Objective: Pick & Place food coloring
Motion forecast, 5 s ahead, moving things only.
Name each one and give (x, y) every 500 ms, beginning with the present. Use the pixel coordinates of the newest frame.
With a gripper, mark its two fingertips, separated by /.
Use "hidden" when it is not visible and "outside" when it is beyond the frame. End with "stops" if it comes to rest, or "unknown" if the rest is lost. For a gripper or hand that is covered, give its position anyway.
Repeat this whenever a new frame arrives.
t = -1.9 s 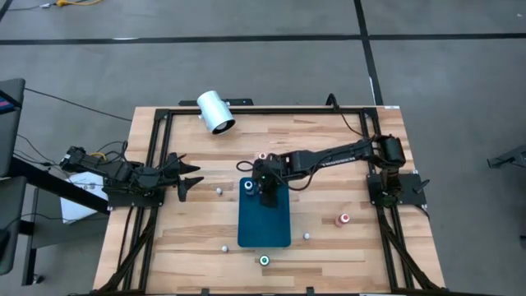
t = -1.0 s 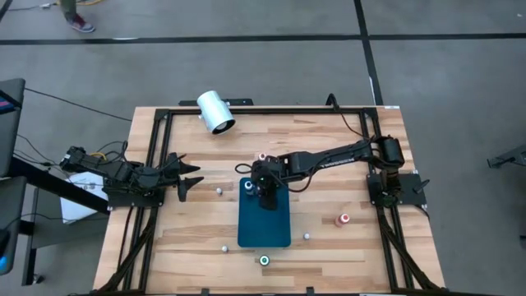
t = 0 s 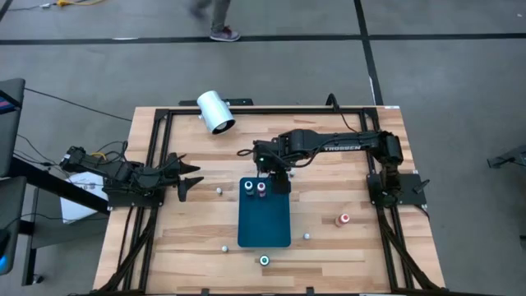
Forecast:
robot's right gripper: (273, 177)/(273, 168) (271, 174)/(271, 164) (267, 157)/(267, 147) (264, 158)/(264, 148) (262, 160)/(261, 150) (262, 164)/(261, 155) (262, 162)/(261, 152) stops

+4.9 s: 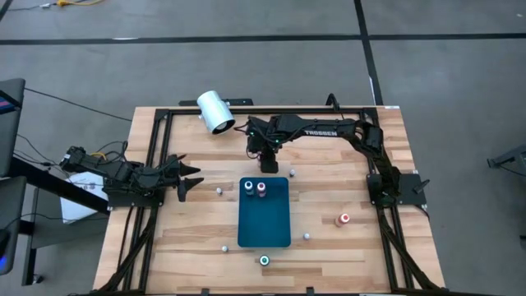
pink food coloring bottle: (262, 160) (270, 147) (287, 136) (298, 156) (293, 180) (287, 184) (279, 188) (276, 191) stops
robot's right gripper: (261, 160)/(261, 155) (270, 148)/(270, 143) (289, 137)/(289, 130) (304, 156)/(303, 149) (300, 183)/(298, 175) (294, 182)/(293, 175) (281, 190)/(280, 183) (280, 193)/(279, 186) stops

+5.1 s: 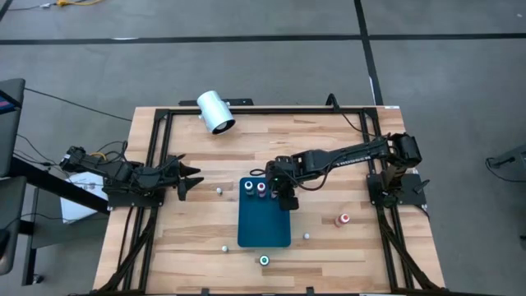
robot's left gripper: (201, 171)/(204, 178) (201, 171)/(204, 178) (201, 171)/(204, 178) (201, 171)/(204, 178) (201, 171)/(204, 178) (202, 170)/(204, 178) (203, 169)/(205, 176) (202, 164)/(202, 172) (204, 163)/(204, 172) (210, 171)/(215, 179) (213, 179)/(220, 186)
robot's right gripper: (276, 192)/(275, 185) (276, 191)/(275, 182) (277, 188)/(276, 179) (297, 181)/(296, 174) (315, 169)/(316, 161) (334, 164)/(336, 156) (338, 169)/(339, 162) (334, 174)/(334, 168) stops

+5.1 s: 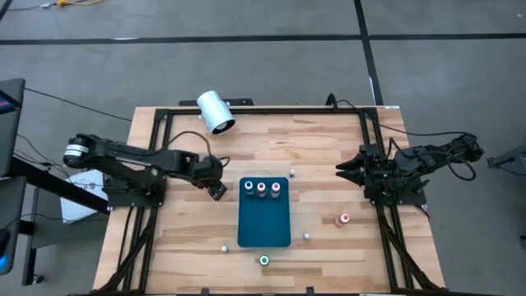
robot's left gripper: (213, 181)/(220, 188) (215, 186)/(222, 192) (216, 189)/(224, 194) (213, 187)/(221, 193) (215, 188)/(220, 192) (216, 189)/(219, 191) (222, 195)/(224, 197) (232, 214)/(234, 217) (241, 224)/(243, 227) (254, 221)/(256, 223) (254, 219)/(256, 221)
robot's right gripper: (335, 173)/(335, 168) (335, 173)/(335, 168) (335, 173)/(335, 168) (335, 173)/(335, 168) (335, 173)/(335, 168) (335, 173)/(335, 168) (335, 173)/(335, 168) (335, 174)/(335, 168) (335, 175)/(335, 169) (341, 173)/(340, 167) (356, 167)/(354, 161)

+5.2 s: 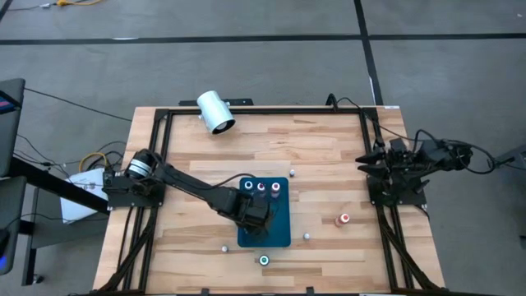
robot's left gripper: (251, 222)/(253, 225) (247, 230)/(249, 233) (245, 235)/(247, 238) (245, 233)/(249, 238) (243, 235)/(249, 241) (248, 231)/(253, 238) (223, 235)/(229, 242) (215, 248)/(221, 254) (216, 249)/(222, 256) (213, 251)/(218, 258) (216, 260)/(221, 271)

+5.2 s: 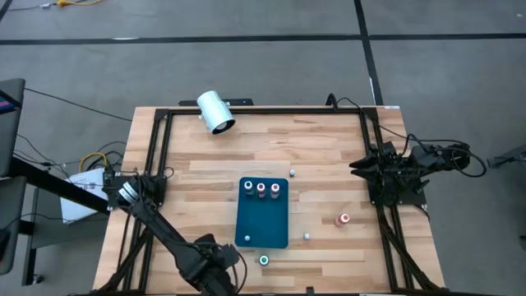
robot's left gripper: (218, 258)/(223, 271) (217, 250)/(222, 263) (220, 244)/(224, 256) (223, 245)/(227, 257) (225, 244)/(229, 256) (225, 243)/(230, 255) (224, 242)/(228, 254) (225, 245)/(227, 251) (225, 247)/(227, 250) (233, 248)/(234, 252) (252, 220)/(253, 223)

